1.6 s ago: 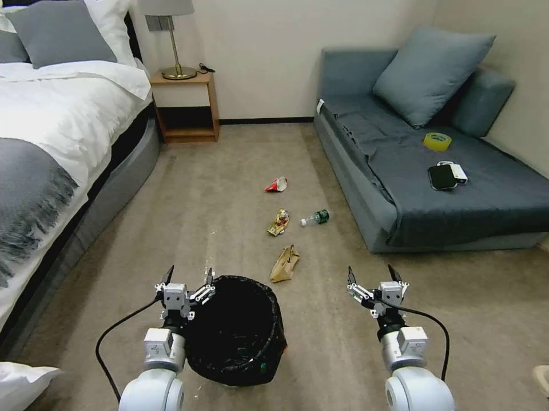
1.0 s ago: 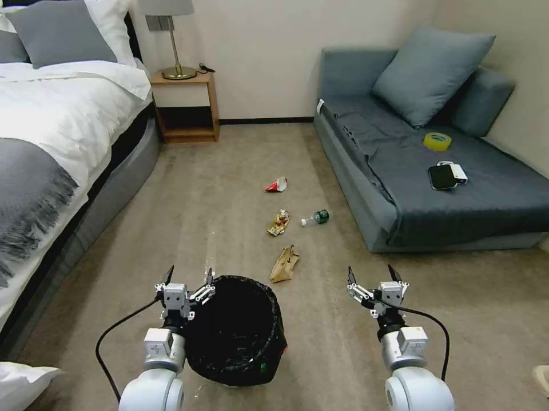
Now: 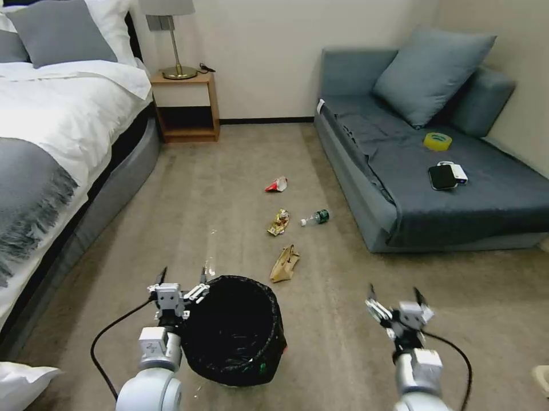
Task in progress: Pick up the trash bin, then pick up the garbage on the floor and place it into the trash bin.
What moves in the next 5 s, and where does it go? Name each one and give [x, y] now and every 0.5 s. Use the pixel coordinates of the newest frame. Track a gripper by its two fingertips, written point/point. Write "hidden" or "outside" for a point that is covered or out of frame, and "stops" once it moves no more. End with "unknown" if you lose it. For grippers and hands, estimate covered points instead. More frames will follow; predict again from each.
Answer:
black lined trash bin: [234, 331] [234, 331] [234, 331] [235, 331] [237, 332] [239, 333] [235, 321] [220, 307] [211, 300] [209, 297] [202, 294]
robot's left gripper: [165, 273]/[204, 272] [161, 279]/[200, 280] [164, 304]/[201, 303] [175, 318]/[206, 316] [191, 317]/[203, 316] [199, 315]/[201, 315] [197, 301]/[198, 301] [178, 290]/[179, 289] [169, 284]/[171, 284] [168, 283]/[169, 283] [159, 280]/[161, 279]
robot's right gripper: [416, 291]/[373, 287] [417, 286]/[374, 282] [402, 288]/[360, 285] [392, 290]/[352, 287] [392, 293]/[352, 288] [390, 292]/[350, 287] [398, 284]/[355, 282] [394, 281]/[351, 281] [388, 281]/[345, 282] [386, 281]/[343, 282] [384, 282]/[341, 283]

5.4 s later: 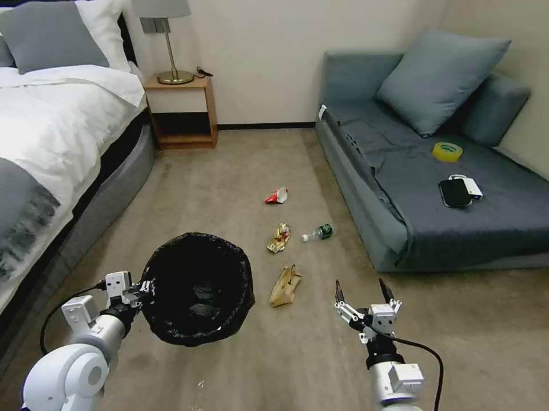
black lined trash bin: [197, 289] [190, 287] [186, 287] [182, 288] [177, 289] [174, 293] [172, 296] [180, 298] [190, 302] [213, 306] [228, 309]
crumpled brown paper bag: [286, 287] [287, 313] [287, 326] [287, 340] [287, 348] [288, 347] [290, 346] [293, 335] [286, 285] [248, 247] [234, 276]
gold snack wrapper: [280, 238] [280, 256] [280, 265] [280, 274] [280, 279] stops
clear plastic bottle with green label: [320, 233] [323, 251] [325, 259] [327, 268] [328, 273] [328, 273] [328, 273] [328, 273] [328, 273] hidden hidden
robot's left gripper: [154, 275]/[156, 275] [146, 273]/[148, 273] [144, 274]/[145, 274] [142, 275]/[143, 275] [133, 277]/[135, 276] [132, 281]/[133, 280] [126, 285]/[128, 285] [136, 287]/[137, 286] [147, 292]/[148, 291] [172, 294]/[174, 294] [195, 297]/[197, 296]
robot's right gripper: [381, 283]/[338, 284] [373, 285]/[332, 287] [361, 289]/[321, 293] [328, 308]/[294, 309] [301, 333]/[270, 330] [306, 340]/[277, 336] [303, 343]/[283, 342] [294, 335]/[292, 335] [288, 271]/[288, 271] [241, 240]/[241, 240] [212, 280]/[212, 280]

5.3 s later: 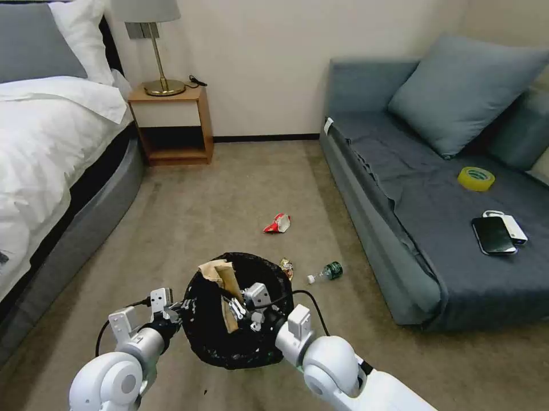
black lined trash bin: [238, 311] [231, 307] [222, 303] [204, 296] [196, 292] [191, 291] [188, 290] [186, 290] [185, 291] [185, 295] [178, 297]
crumpled brown paper bag: [226, 294] [232, 307] [232, 315] [211, 309] [205, 303] [201, 302] [198, 301] [196, 301] [195, 302] [193, 304] [187, 306]
gold snack wrapper: [280, 279] [280, 279] [280, 279] [280, 279] [280, 279] [280, 279] [281, 291] [281, 306] [281, 317] [281, 325] [281, 327]
clear plastic bottle with green label: [328, 273] [328, 273] [328, 273] [328, 273] [328, 273] [328, 273] [330, 285] [333, 300] [335, 310] [337, 318] [337, 319]
robot's left gripper: [198, 296]/[199, 295] [199, 294]/[200, 294] [183, 289]/[184, 288] [162, 284]/[163, 283] [153, 281]/[154, 280] [146, 280]/[147, 280] [146, 281]/[148, 280] [144, 281]/[145, 280] [140, 281]/[141, 280] [145, 282]/[146, 282] [129, 287]/[131, 287]
robot's right gripper: [226, 287]/[222, 290] [247, 282]/[226, 300] [302, 262]/[267, 282] [367, 260]/[326, 268] [372, 277]/[329, 286] [365, 276]/[323, 286] [362, 276]/[321, 287] [358, 278]/[317, 289] [349, 279]/[310, 290] [324, 284]/[292, 298] [299, 313]/[271, 324]

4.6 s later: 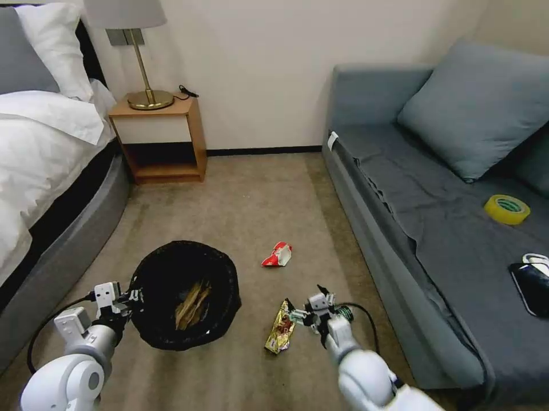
black lined trash bin: [185, 295] [176, 297] [167, 298] [163, 299] [160, 296] [161, 294] [168, 293] [178, 293] [190, 293] stops
crumpled brown paper bag: [193, 305] [185, 306] [178, 307] [174, 308] [172, 304] [173, 302] [179, 302] [189, 302] [201, 303] stops
gold snack wrapper: [281, 327] [281, 327] [281, 327] [281, 328] [285, 328] [285, 325] [285, 307] [266, 249] [218, 236] [192, 276] [192, 297]
robot's left gripper: [143, 283]/[144, 283] [128, 287]/[130, 287] [124, 288]/[126, 287] [120, 289]/[121, 289] [116, 286]/[117, 286] [116, 285]/[117, 284] [122, 283]/[124, 283] [137, 283]/[138, 283] [148, 282]/[149, 282] [156, 284]/[157, 284] [154, 285]/[155, 284]
robot's right gripper: [321, 287]/[290, 300] [291, 316]/[264, 325] [294, 318]/[267, 326] [297, 323]/[271, 330] [303, 324]/[278, 330] [293, 324]/[280, 328] [290, 320]/[289, 320] [271, 250]/[271, 250] [211, 218]/[211, 218] [187, 280]/[183, 282] [211, 280]/[188, 294]

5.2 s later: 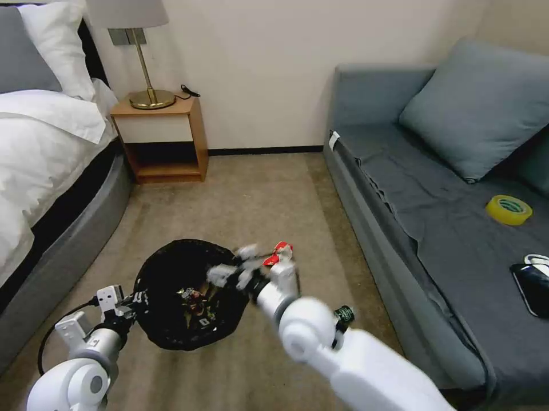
black lined trash bin: [191, 295] [184, 288] [189, 287] [186, 287] [183, 288] [182, 289] [181, 289] [185, 288] [191, 290] [198, 296] [196, 293]
crumpled brown paper bag: [202, 304] [195, 296] [200, 295] [197, 295] [194, 296] [193, 297] [193, 297] [197, 297] [204, 300] [210, 306] [208, 304]
gold snack wrapper: [193, 301] [187, 294] [192, 290] [188, 291] [185, 292] [184, 294] [185, 295] [189, 295] [196, 297] stops
clear plastic bottle with green label: [337, 319] [337, 319] [337, 319] [337, 319] [337, 319] [338, 319] [340, 319] hidden [206, 208] [180, 249] [183, 289]
robot's left gripper: [148, 286]/[149, 285] [141, 276]/[142, 276] [148, 276]/[149, 276] [138, 276]/[139, 276] [142, 278]/[143, 278] [141, 280]/[142, 280] [140, 282]/[141, 282] [145, 277]/[146, 276] [153, 280]/[154, 279] [161, 284]/[162, 284] [159, 285]/[160, 284]
robot's right gripper: [234, 253]/[204, 263] [323, 273]/[292, 270] [343, 307]/[314, 295] [354, 319]/[327, 306] [354, 320]/[328, 307] [347, 318]/[334, 312] [337, 297]/[333, 295] [281, 212]/[276, 211] [207, 194]/[201, 196] [181, 257]/[176, 260] [197, 270]/[178, 286]

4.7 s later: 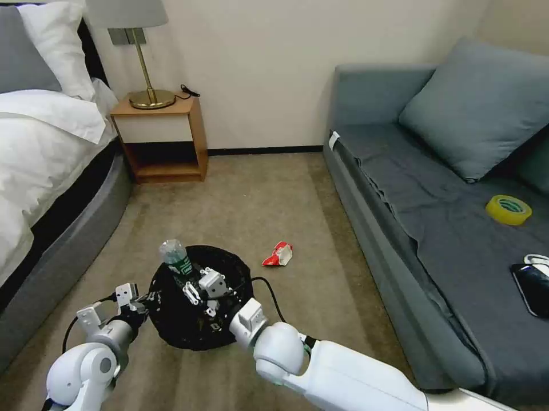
black lined trash bin: [201, 298] [193, 290] [184, 288] [180, 287] [181, 287] [180, 287] [176, 287] [172, 288] stops
crumpled brown paper bag: [213, 308] [205, 301] [198, 298] [195, 297] [196, 296] [194, 296] [191, 296] [188, 296] stops
gold snack wrapper: [203, 306] [194, 297] [187, 293] [183, 291] [183, 291] [182, 290] [179, 291] [176, 291] stops
clear plastic bottle with green label: [180, 265] [185, 304] [191, 306] [193, 307] [194, 308] [193, 308] [190, 308] [187, 308] stops
robot's left gripper: [162, 288]/[163, 287] [155, 282]/[156, 282] [145, 280]/[146, 280] [138, 277]/[139, 277] [139, 278]/[140, 278] [137, 278]/[138, 277] [132, 280]/[133, 279] stops
robot's right gripper: [186, 264]/[177, 271] [203, 262]/[177, 284] [270, 216]/[234, 230] [339, 238]/[301, 243] [358, 267]/[317, 273] [354, 279]/[313, 287] [346, 286]/[305, 295] [345, 288]/[305, 298] [343, 290]/[303, 300] [337, 288]/[298, 299] [295, 298]/[262, 307]

